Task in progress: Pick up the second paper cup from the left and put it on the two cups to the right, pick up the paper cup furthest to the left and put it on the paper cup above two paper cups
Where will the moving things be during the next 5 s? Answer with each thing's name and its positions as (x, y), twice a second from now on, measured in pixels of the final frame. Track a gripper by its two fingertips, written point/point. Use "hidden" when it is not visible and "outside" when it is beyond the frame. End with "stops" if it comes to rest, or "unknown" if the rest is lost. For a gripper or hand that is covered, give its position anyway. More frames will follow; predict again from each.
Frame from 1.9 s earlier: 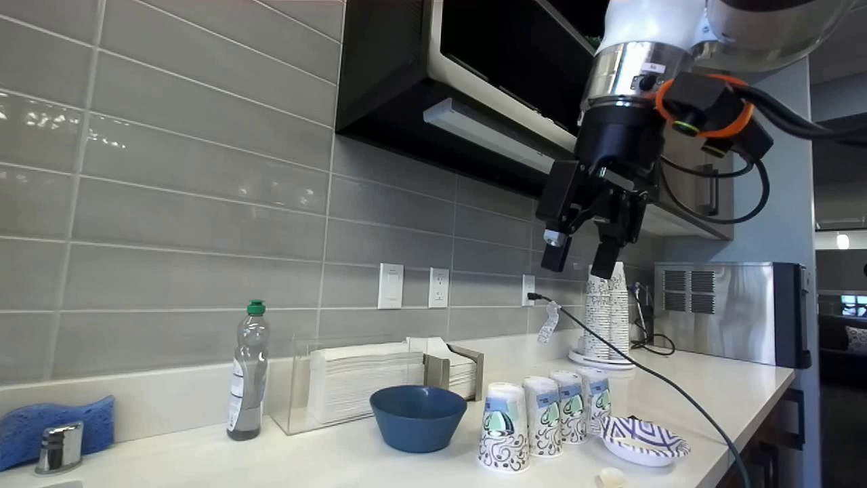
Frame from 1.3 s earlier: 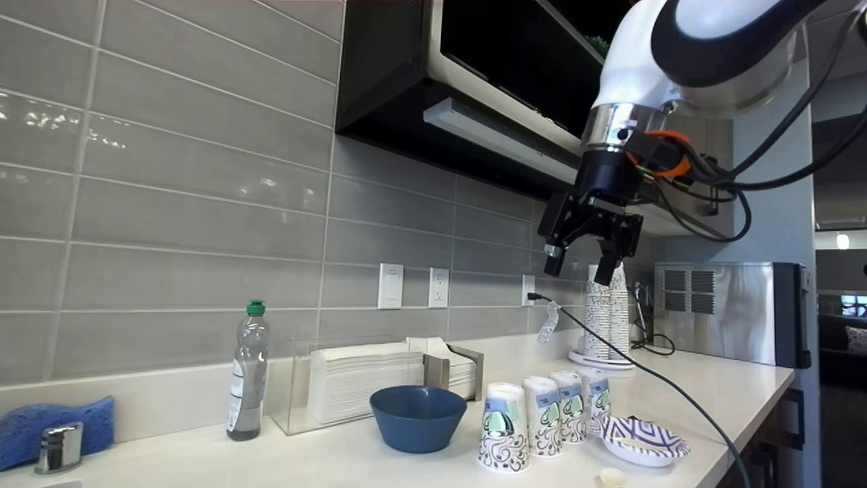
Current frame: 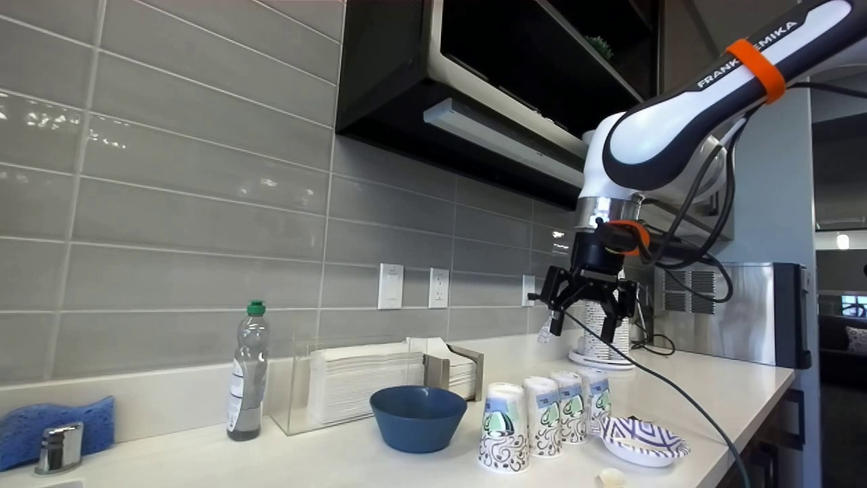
patterned paper cup: (540, 416) (540, 416) (540, 416) (541, 416) (542, 416) (539, 412) (539, 382) (544, 339) (557, 316) (587, 299) (589, 316)
gripper: (604, 340)/(557, 335) (601, 361)/(553, 354) (592, 375)/(545, 367) (580, 385)/(546, 379) (567, 389)/(558, 387) (560, 384)/(559, 384) (563, 353)/(562, 353) (569, 307)/(568, 307) (580, 288)/(579, 288) (608, 272)/(606, 272) (610, 289)/(609, 289)

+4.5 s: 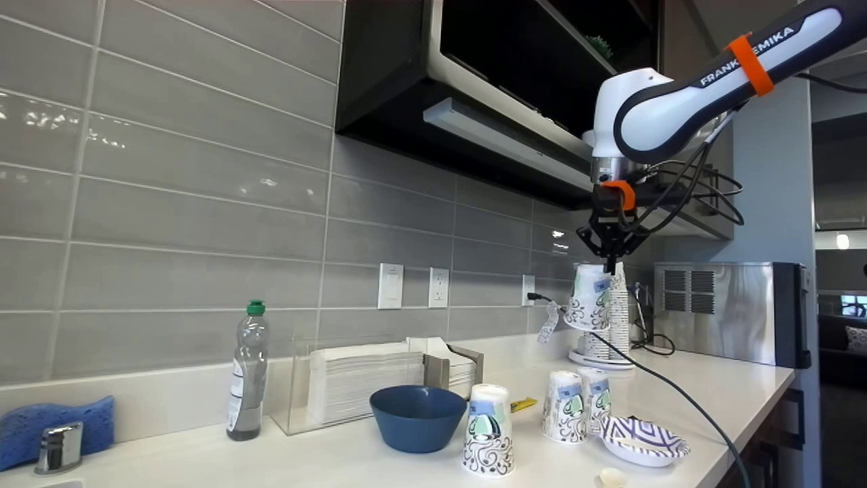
patterned paper cup: (589, 298) (589, 317) (590, 335) (585, 338) (582, 342) stops
gripper: (609, 273)/(608, 273) (609, 290)/(608, 290) (608, 307)/(607, 307) (602, 310)/(601, 310) (599, 315)/(598, 315) (599, 319)/(598, 319) (606, 316)/(586, 316) (605, 285)/(564, 284) (590, 264)/(546, 263) (589, 284)/(544, 284) (578, 339)/(531, 340)

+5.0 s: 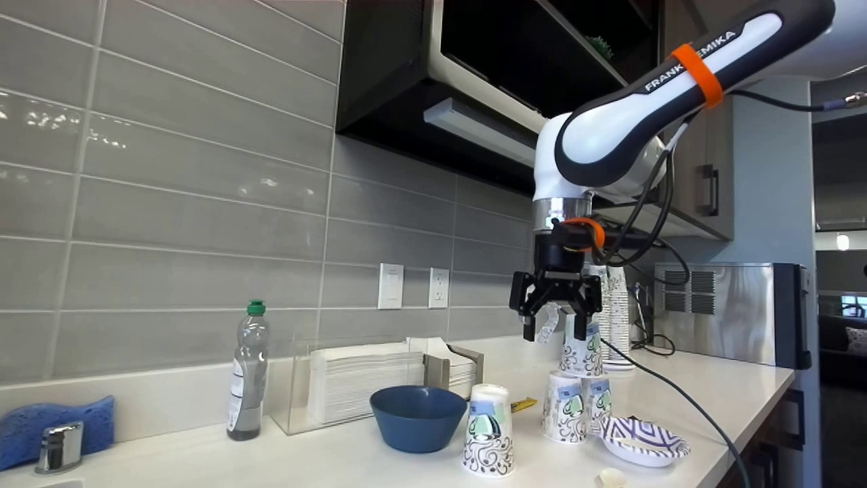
patterned paper cup: (489, 431) (489, 431) (489, 431) (489, 431) (489, 431) (490, 431) (491, 431) (496, 430) (500, 411) (507, 373) (521, 334)
gripper: (578, 339)/(531, 340) (567, 361)/(523, 360) (558, 375)/(515, 374) (549, 380)/(506, 380) (544, 384)/(503, 383) (537, 388)/(506, 388) (541, 390)/(500, 389) (528, 396)/(509, 395) (521, 381)/(520, 381) (529, 345)/(528, 344) (547, 305)/(546, 305)

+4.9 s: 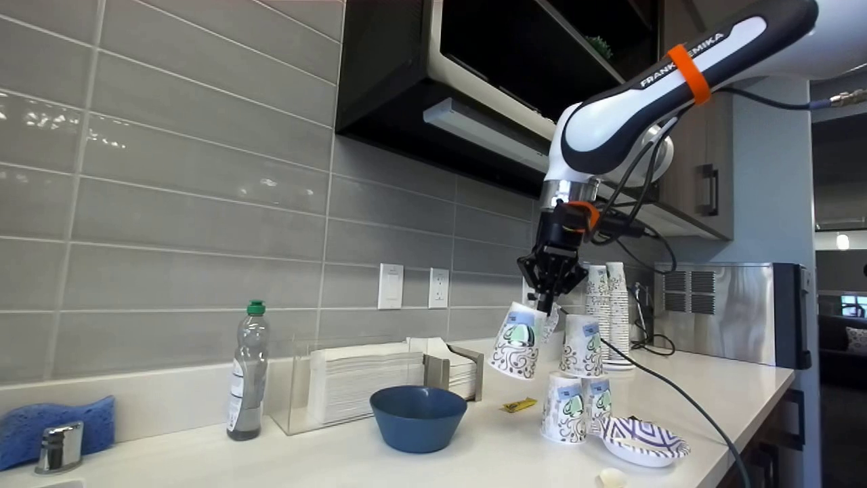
patterned paper cup: (519, 342) (527, 314) (534, 286) (544, 265) (561, 268) (579, 271) (587, 278) (588, 282) (586, 286) stops
gripper: (544, 314)/(543, 314) (548, 303)/(547, 303) (544, 271)/(543, 271) (572, 237)/(571, 237) (584, 235)/(583, 235) (601, 243)/(601, 243) (609, 253)/(608, 253) (609, 257)/(608, 257) (606, 261)/(605, 261) stops

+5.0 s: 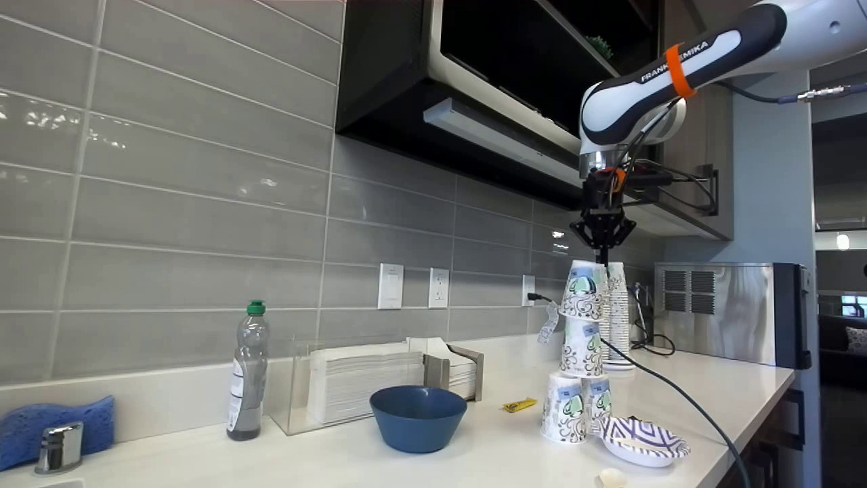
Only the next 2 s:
patterned paper cup: (584, 290) (585, 319) (585, 340) stops
gripper: (603, 266)/(602, 266) (606, 268)/(601, 268) (617, 265)/(589, 267) (619, 259)/(577, 259) (616, 240)/(576, 236)

